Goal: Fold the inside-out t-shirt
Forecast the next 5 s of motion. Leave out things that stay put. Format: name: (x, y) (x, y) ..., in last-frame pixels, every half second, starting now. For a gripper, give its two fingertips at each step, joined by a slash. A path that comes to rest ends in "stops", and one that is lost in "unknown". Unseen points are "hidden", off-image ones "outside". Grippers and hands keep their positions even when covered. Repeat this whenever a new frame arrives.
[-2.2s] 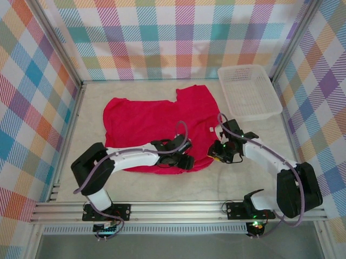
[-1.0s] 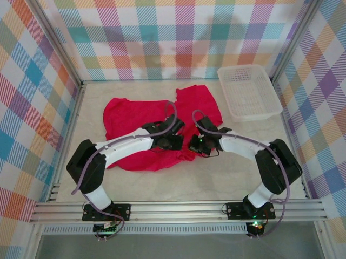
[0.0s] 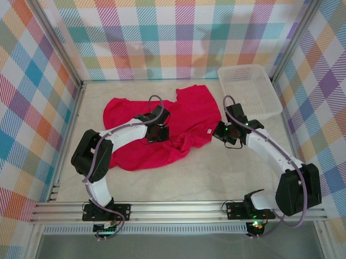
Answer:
robot's left gripper: (163, 138)/(163, 138) (165, 136)/(165, 136) (164, 136)/(164, 136) (164, 134)/(164, 134) (164, 136)/(168, 136) (173, 144)/(183, 146) (174, 135)/(175, 135) (178, 136)/(178, 136) (178, 139)/(178, 139) (177, 137)/(177, 137) (176, 136)/(176, 136)
robot's right gripper: (216, 135)/(216, 135) (183, 138)/(188, 139) (178, 140)/(181, 142) (192, 123)/(192, 124) (195, 134)/(196, 134) (193, 133)/(193, 133) (193, 133)/(193, 133) (190, 120)/(190, 121) (190, 127)/(194, 129) (183, 136)/(187, 138) (183, 134)/(185, 135)

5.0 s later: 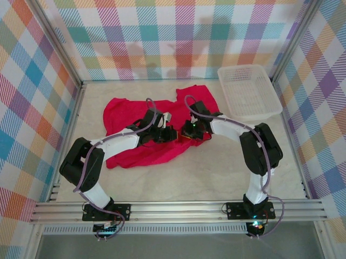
robot's left gripper: (176, 136)/(176, 136) (174, 134)/(174, 134) (173, 134)/(173, 134) (170, 134)/(171, 134) (170, 135)/(170, 135) (170, 135)/(170, 135) (172, 132)/(172, 132) (171, 132)/(172, 132) (169, 135)/(172, 134) (176, 137)/(180, 136) (181, 144)/(191, 141)
robot's right gripper: (183, 134)/(185, 135) (185, 123)/(185, 123) (194, 120)/(194, 120) (192, 124)/(198, 127) (186, 135)/(192, 139) (189, 126)/(189, 127) (188, 126)/(191, 129) (192, 134)/(192, 134) (192, 107)/(193, 107) (194, 116)/(194, 116) (194, 118)/(194, 118)

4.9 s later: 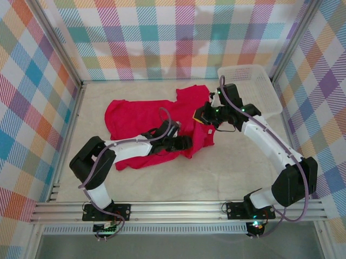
red t-shirt: (161, 127) (161, 127) (162, 126) (163, 126) (163, 127) (163, 127) (163, 125) (168, 129) (168, 129) (173, 127) (179, 124)
robot's left gripper: (181, 146)/(190, 144) (182, 139)/(187, 137) (186, 135)/(186, 134) (191, 146)/(191, 146) (189, 144)/(189, 144) (188, 144)/(189, 144) (165, 143)/(170, 141) (129, 149)/(137, 147) (126, 158)/(135, 156) (130, 144)/(130, 144) (112, 122)/(112, 122)
robot's right gripper: (194, 117)/(194, 117) (194, 119)/(194, 119) (205, 119)/(205, 119) (201, 122)/(205, 125) (194, 143)/(200, 148) (191, 135)/(192, 136) (202, 119)/(202, 120) (214, 142)/(215, 142) (214, 141)/(214, 141) (222, 125)/(222, 125) (241, 119)/(242, 119)

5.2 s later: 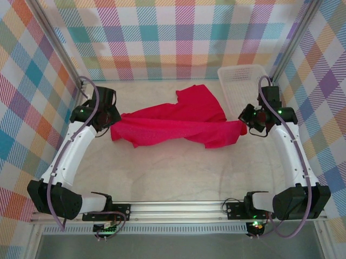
red t-shirt: (181, 122) (180, 124) (177, 125) (177, 125) (177, 125) (167, 99) (164, 93) (167, 104) (165, 100) (159, 93) (162, 117)
robot's left gripper: (109, 118)/(109, 118) (121, 120)/(121, 120) (129, 121)/(135, 118) (123, 135)/(132, 129) (133, 136)/(134, 135) (117, 79)/(117, 79) (61, 49)/(62, 49) (87, 69)/(87, 69) (84, 64)/(84, 64) (36, 40)/(36, 40) (64, 46)/(64, 46)
robot's right gripper: (244, 118)/(245, 119) (237, 114)/(237, 115) (230, 116)/(231, 116) (229, 115)/(229, 115) (228, 115)/(228, 115) (233, 81)/(233, 81) (259, 53)/(259, 53) (241, 65)/(241, 66) (242, 57)/(242, 57) (281, 55)/(281, 55) (252, 47)/(252, 48)

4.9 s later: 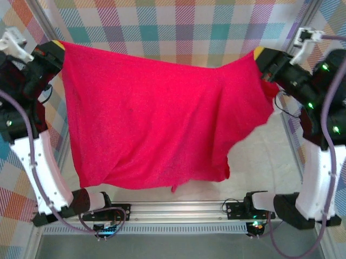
red t-shirt: (158, 118) (181, 115) (203, 113) (218, 114) (222, 119) (227, 122) (227, 122) (220, 126) (198, 129) (196, 134) (196, 134)
robot's left gripper: (58, 44)/(58, 43) (68, 31)/(68, 30) (73, 56)/(74, 56) (141, 121)/(144, 119) (179, 109)/(183, 106) (199, 99)/(206, 95) (204, 100)/(204, 100) (195, 113)/(195, 113) (159, 108)/(159, 108) (154, 105)/(155, 105) (151, 107)/(155, 106)
robot's right gripper: (258, 49)/(259, 49) (243, 19)/(243, 19) (231, 52)/(232, 52) (215, 133)/(215, 133) (265, 133)/(266, 133) (269, 131)/(269, 131) (263, 127)/(264, 127) (258, 131)/(258, 132) (266, 120)/(267, 121) (270, 112)/(270, 113) (260, 113)/(261, 113)

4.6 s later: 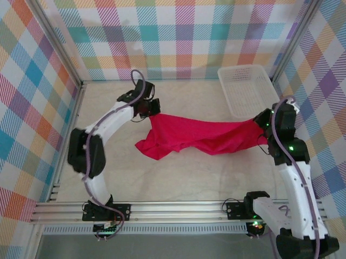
red t-shirt: (199, 135) (196, 134) (196, 134) (196, 134) (196, 134) (195, 131) (186, 121) (168, 106) (155, 112) (159, 134) (169, 146)
robot's left gripper: (156, 110)/(156, 110) (149, 114)/(154, 112) (161, 138)/(166, 135) (158, 137)/(165, 133) (158, 140)/(166, 136) (161, 137)/(162, 137) (138, 80)/(139, 80) (84, 62)/(84, 62) (25, 68)/(25, 68) (100, 75)/(100, 74) (109, 118)/(115, 113)
robot's right gripper: (266, 113)/(267, 113) (260, 113)/(260, 113) (257, 112)/(257, 112) (258, 112)/(259, 112) (259, 111)/(259, 112) (259, 110)/(259, 110) (261, 97)/(262, 97) (254, 73)/(255, 73) (273, 61)/(273, 61) (218, 60)/(218, 61) (188, 100)/(199, 102)

